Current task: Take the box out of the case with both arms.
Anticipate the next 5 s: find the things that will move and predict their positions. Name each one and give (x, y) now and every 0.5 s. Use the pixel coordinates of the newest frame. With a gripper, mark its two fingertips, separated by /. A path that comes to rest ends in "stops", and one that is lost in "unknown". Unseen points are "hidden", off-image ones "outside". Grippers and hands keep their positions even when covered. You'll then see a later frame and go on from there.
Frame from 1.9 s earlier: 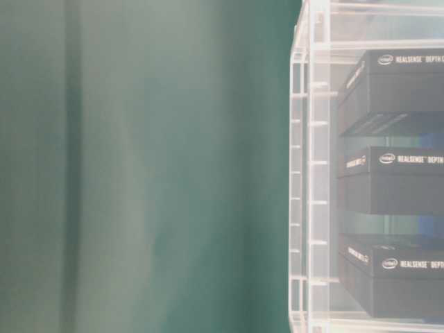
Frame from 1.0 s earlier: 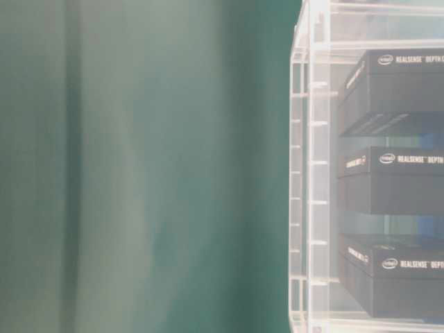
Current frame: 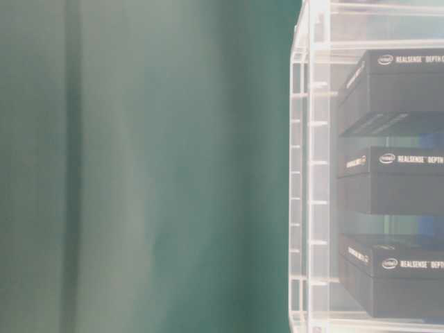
right gripper: outside outside outside outside outside outside outside outside outside (207, 0)/(218, 0) (208, 44)/(220, 10)

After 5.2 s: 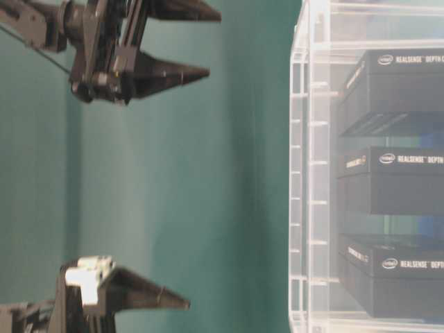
left gripper: (189, 305)/(194, 332) (191, 242)/(198, 303) (192, 239)/(199, 299) (192, 236)/(199, 296) (193, 233)/(199, 293) (193, 233)/(199, 293) (193, 233)/(199, 293) (202, 231)/(208, 292) (238, 232)/(244, 293) (291, 234)/(297, 295) (335, 233)/(341, 295)
right gripper: (209, 72)/(221, 17) (207, 128)/(221, 73) (209, 131)/(222, 76) (210, 134)/(222, 79) (211, 137)/(223, 82) (211, 137)/(223, 82) (211, 137)/(223, 82) (215, 137)/(227, 83) (248, 138)/(257, 83) (302, 139)/(307, 83) (340, 142)/(345, 86)

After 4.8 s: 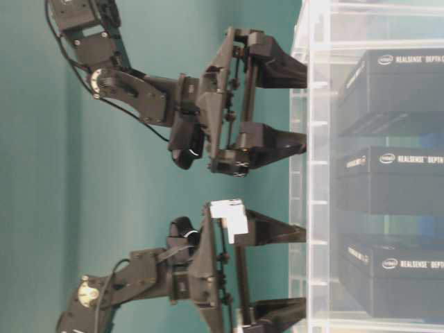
black RealSense box: (400, 93) (399, 98) (399, 98) (399, 98) (398, 97) (398, 96) (387, 86) (308, 96) (229, 105) (208, 103) (196, 101)
black RealSense box: (401, 273) (401, 271) (401, 271) (400, 274) (399, 277) (398, 280) (387, 279) (289, 279) (190, 279) (163, 280) (148, 283)
left gripper: (325, 237)/(330, 299) (352, 228)/(358, 289) (357, 226)/(363, 287) (358, 232)/(363, 289) (359, 238)/(363, 291) (360, 243)/(363, 293) (342, 237)/(342, 290) (251, 241)/(254, 297) (160, 245)/(165, 304) (136, 247)/(142, 306) (122, 249)/(129, 309)
right gripper: (330, 141)/(335, 85) (354, 144)/(360, 89) (357, 145)/(365, 91) (357, 143)/(365, 91) (358, 142)/(365, 92) (359, 140)/(365, 92) (341, 130)/(345, 80) (261, 131)/(265, 82) (180, 133)/(185, 84) (159, 132)/(164, 83) (146, 131)/(151, 83)

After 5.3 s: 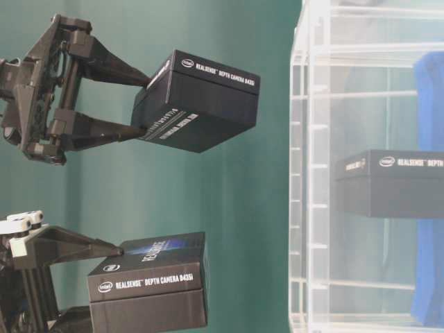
black RealSense box: (196, 101) (196, 101) (196, 101) (196, 101) (189, 90) (180, 77) (171, 63) (131, 35) (111, 17) stops
black RealSense box: (148, 285) (148, 285) (148, 285) (150, 286) (140, 291) (127, 297) (114, 304) (101, 325) (101, 331) stops
left gripper: (123, 252)/(130, 311) (123, 252)/(130, 311) (123, 252)/(130, 311) (124, 252)/(131, 312) (113, 256)/(119, 318) (98, 260)/(104, 325) (84, 263)/(89, 331) (37, 304)/(42, 332) (22, 326)/(28, 332) stops
right gripper: (146, 131)/(151, 83) (146, 132)/(151, 83) (146, 132)/(151, 83) (146, 132)/(151, 83) (134, 125)/(140, 73) (120, 117)/(126, 60) (106, 109)/(113, 47) (45, 73)/(52, 1) (18, 49)/(25, 0) stops

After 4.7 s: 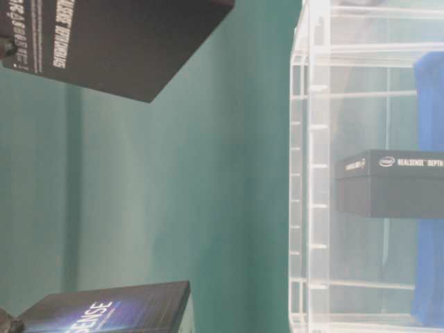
black RealSense box: (111, 15) (111, 15) (135, 10) (244, 14) (353, 18) (441, 21) (442, 21) (442, 21) hidden hidden hidden
black RealSense box: (101, 331) (101, 331) (118, 332) hidden hidden hidden hidden hidden hidden hidden hidden
left gripper: (22, 326)/(28, 332) (22, 326)/(28, 332) (47, 329)/(53, 332) (188, 330)/(192, 332) (330, 332)/(332, 332) (443, 332)/(443, 332) (443, 332)/(443, 332) (443, 332)/(443, 332) (443, 332)/(443, 332) (397, 332)/(398, 332) (278, 332)/(281, 332)
right gripper: (16, 46)/(23, 0) (16, 46)/(23, 0) (42, 44)/(47, 0) (185, 46)/(188, 0) (329, 48)/(330, 0) (443, 51)/(443, 0) (443, 55)/(443, 0) (443, 62)/(443, 0) (443, 64)/(443, 0) (401, 61)/(402, 0) (292, 61)/(299, 0)

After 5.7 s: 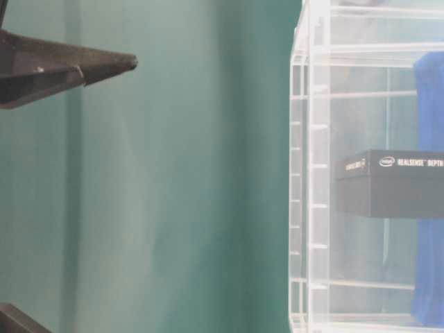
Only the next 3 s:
left gripper: (108, 332)/(114, 332) (93, 332)/(100, 332) outside outside outside outside outside
right gripper: (137, 62)/(149, 0) (119, 51)/(131, 0) (93, 25)/(106, 0) outside outside outside outside

